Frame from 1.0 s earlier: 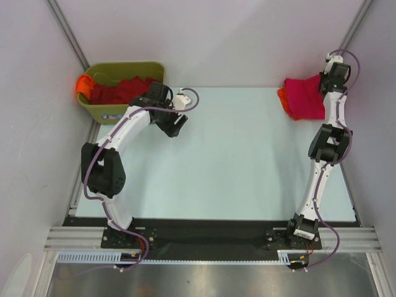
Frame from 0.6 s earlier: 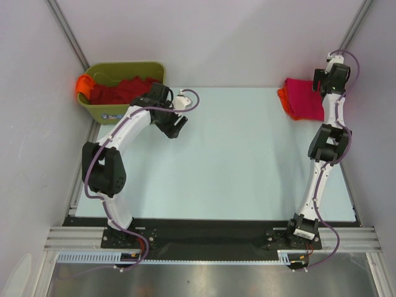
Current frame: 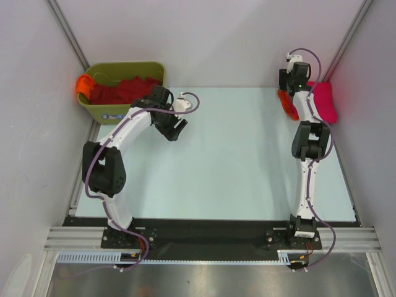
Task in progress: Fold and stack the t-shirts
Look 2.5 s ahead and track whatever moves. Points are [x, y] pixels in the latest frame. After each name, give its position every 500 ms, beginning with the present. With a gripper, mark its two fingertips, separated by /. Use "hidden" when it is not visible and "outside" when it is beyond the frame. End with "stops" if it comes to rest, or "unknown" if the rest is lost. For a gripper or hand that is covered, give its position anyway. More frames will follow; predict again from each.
robot's left gripper: [167, 129]/[176, 139] [167, 129]/[176, 139] [166, 130]/[176, 140] [166, 131]/[175, 141] [160, 128]/[170, 139] [138, 152]/[152, 162]
robot's right gripper: [284, 85]/[295, 84] [292, 93]/[292, 93] [285, 94]/[285, 94] [271, 97]/[286, 95] [280, 78]/[301, 79] [277, 137]/[297, 144]

